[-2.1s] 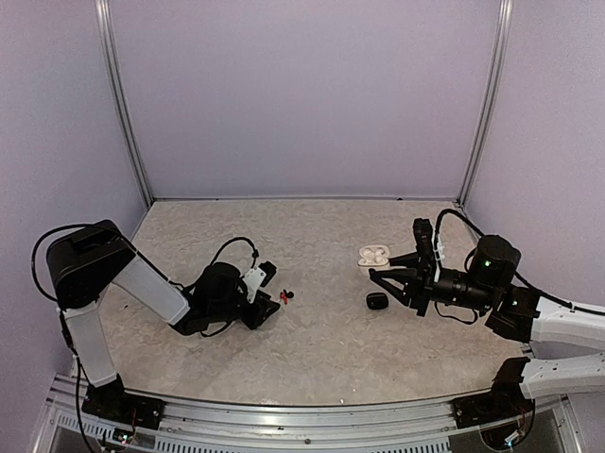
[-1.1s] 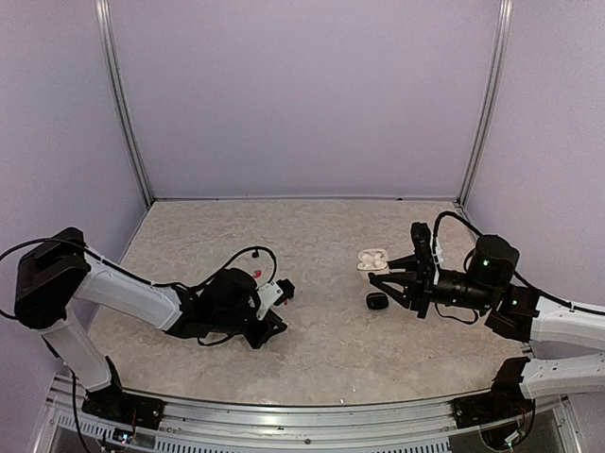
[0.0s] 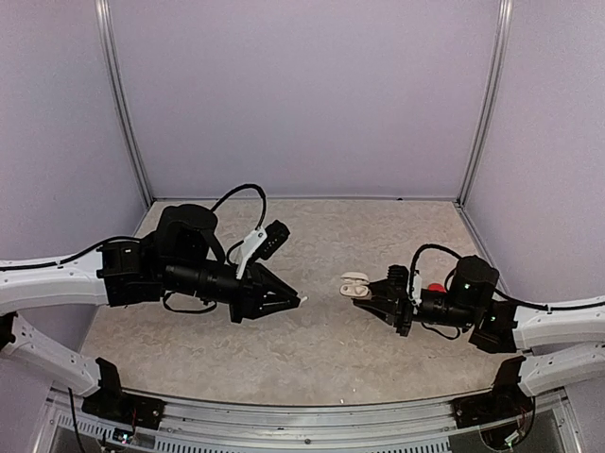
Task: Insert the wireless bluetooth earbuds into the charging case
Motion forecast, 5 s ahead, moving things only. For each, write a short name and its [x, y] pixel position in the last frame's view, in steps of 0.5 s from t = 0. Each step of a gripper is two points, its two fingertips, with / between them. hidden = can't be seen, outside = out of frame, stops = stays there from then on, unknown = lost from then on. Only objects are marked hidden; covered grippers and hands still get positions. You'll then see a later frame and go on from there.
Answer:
white charging case: [355, 286] [338, 280] [344, 273] [349, 273] [350, 273] [353, 273] [356, 272] stops
white earbud: [302, 300] [307, 293] hidden hidden hidden hidden [275, 313] [271, 316] [272, 316] [281, 322] [281, 329]
robot's left gripper: [295, 296]/[297, 301] [299, 291]/[302, 292] [271, 296]/[276, 296] [232, 317]/[237, 315] [237, 322]/[248, 316] [248, 322]/[260, 317] [274, 308]/[288, 305] [266, 283]/[281, 286] [268, 307]/[283, 310] [276, 320]/[290, 324] [268, 318]/[283, 324]
robot's right gripper: [355, 302]/[358, 289] [338, 296]/[341, 283] [342, 288]/[346, 275] [348, 288]/[353, 275] [349, 289]/[353, 277] [350, 289]/[355, 277] [355, 288]/[359, 276] stops

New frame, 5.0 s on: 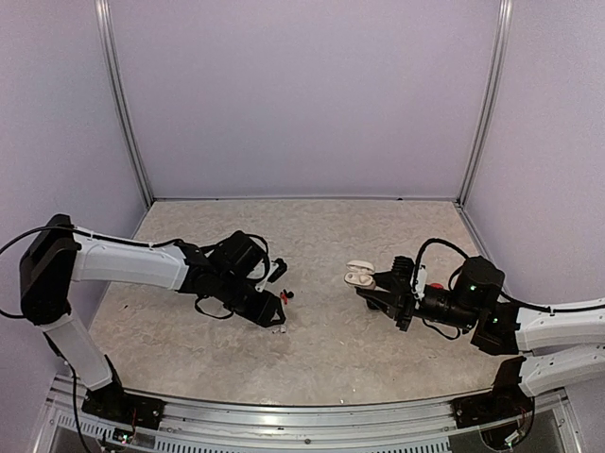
white charging case: [360, 274] [363, 275] [363, 274] [365, 274] [365, 274] [365, 274] [363, 271] [357, 259] [352, 245] stops
white earbud: [281, 329] hidden hidden hidden hidden hidden hidden hidden hidden [342, 230] [345, 234]
robot's left gripper: [268, 314]/[284, 321] [271, 322]/[282, 334] [281, 321]/[288, 333] [283, 327]/[287, 334] [283, 327]/[286, 334] [282, 328]/[285, 333] [278, 300]/[282, 305] [306, 230]/[311, 235] [331, 219]/[335, 226] [338, 228]/[343, 235] [341, 231]/[346, 237]
robot's right gripper: [359, 290]/[363, 278] [362, 290]/[366, 278] [363, 290]/[367, 278] [363, 289]/[368, 277] [363, 289]/[368, 277] [363, 289]/[368, 277] [364, 287]/[368, 275] [356, 276]/[361, 264] [348, 261]/[353, 249] stops

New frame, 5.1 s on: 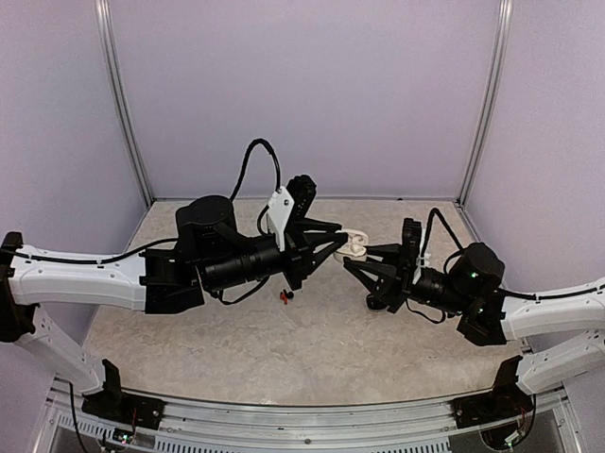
white charging case: [352, 245] [353, 245] [353, 244] [354, 243] [354, 243] [355, 238] [357, 235] [359, 237] [355, 258] [345, 280] [345, 280]
white earbud: [346, 235] [347, 235] [348, 235] [349, 235] [349, 234] [346, 235] [346, 234] [348, 236] [345, 260] [336, 283] [336, 283]
robot's left gripper: [340, 230]/[345, 236] [340, 230]/[345, 237] [341, 231]/[347, 238] [342, 230]/[347, 237] [342, 230]/[347, 237] [340, 231]/[348, 240] [338, 230]/[350, 245] [317, 240]/[338, 281] [284, 224]/[308, 269] [308, 239]/[328, 281] [311, 245]/[332, 285]
robot's right gripper: [346, 263]/[350, 252] [347, 262]/[351, 251] [348, 261]/[352, 250] [348, 260]/[352, 249] [348, 260]/[352, 249] [349, 256]/[354, 246] [350, 255]/[355, 244] [355, 251]/[359, 240] [353, 279]/[355, 266] [345, 299]/[345, 286] [345, 302]/[344, 288]

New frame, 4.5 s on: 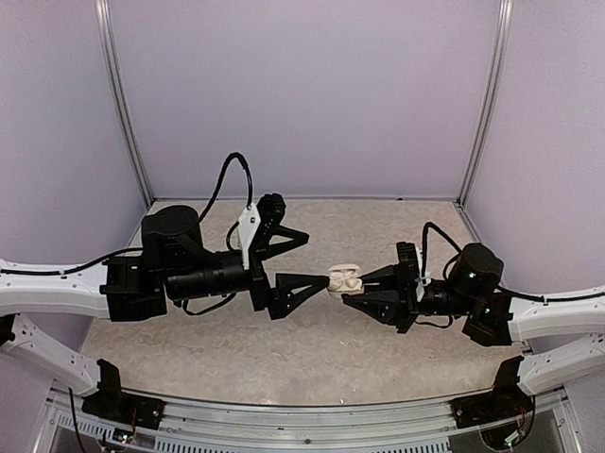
white charging case: [345, 280] [345, 280] [344, 280] [343, 277] [343, 279] [340, 280] [337, 283] [335, 286] [334, 290] [277, 244] [221, 199]
robot's left gripper: [307, 238]/[327, 280] [311, 245]/[331, 285] [311, 245]/[332, 283] [313, 252]/[329, 298] [332, 275]/[339, 324] [323, 269]/[333, 320] [313, 268]/[329, 319] [328, 280]/[338, 319] [329, 283]/[336, 309] [296, 248]/[310, 267] [205, 201]/[220, 200]
robot's right gripper: [345, 299]/[345, 286] [345, 302]/[344, 288] [344, 300]/[343, 286] [343, 296]/[343, 283] [343, 297]/[343, 283] [342, 294]/[342, 282] [337, 296]/[337, 288] [333, 302]/[333, 295] [333, 304]/[334, 297] [360, 270]/[367, 248] [371, 263]/[386, 235]

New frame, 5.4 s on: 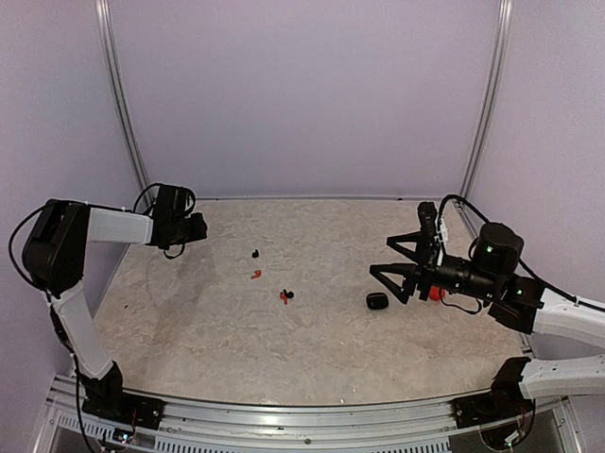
black charging case: [377, 301] [377, 301] [377, 301] [377, 301] [377, 301] [374, 301] [370, 302] [365, 303] [366, 307] [362, 299] [354, 278]
robot's left gripper: [191, 231]/[205, 227] [197, 246]/[210, 243] [193, 251]/[221, 243] [214, 223]/[246, 221] [227, 223]/[262, 228] [218, 223]/[254, 231] [222, 225]/[260, 235] [223, 224]/[260, 234] [227, 226]/[263, 236] [253, 236]/[279, 245] [301, 248]/[317, 255]
robot's right gripper: [372, 268]/[389, 241] [364, 236]/[383, 224] [364, 200]/[381, 205] [371, 207]/[389, 209] [369, 277]/[392, 271] [367, 302]/[391, 295] [360, 303]/[380, 296] [358, 304]/[381, 295] [359, 309]/[377, 298] [358, 310]/[373, 297] [348, 286]/[362, 267]

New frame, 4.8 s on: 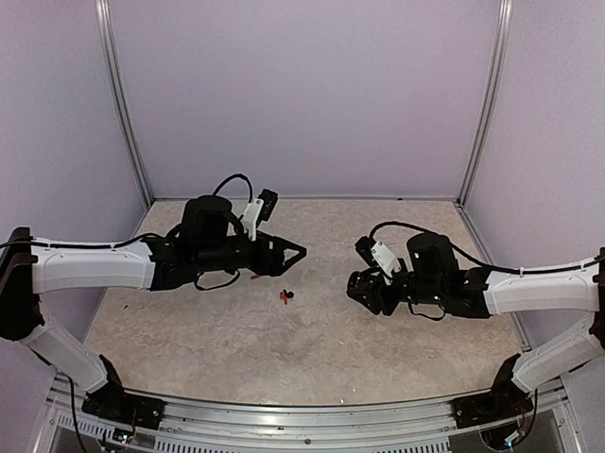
black charging case: [355, 282] [353, 270] [350, 274] [344, 274] [334, 281] [331, 311] [333, 319] stops
robot's left gripper: [285, 245]/[304, 252] [323, 262]/[336, 267] [345, 277]/[354, 280] [348, 272]/[354, 274] [325, 269]/[329, 275] [324, 311]/[323, 323] [325, 313]/[324, 325] [327, 314]/[327, 325] [327, 314]/[326, 325] [327, 313]/[327, 325] [323, 295]/[326, 323]
robot's right gripper: [349, 293]/[363, 276] [346, 284]/[359, 262] [342, 289]/[355, 266] [345, 287]/[362, 258] [350, 306]/[366, 267] [348, 336]/[347, 306] [341, 335]/[339, 314] [335, 330]/[334, 315] [335, 338]/[333, 319] [335, 336]/[333, 320] [335, 328]/[334, 316]

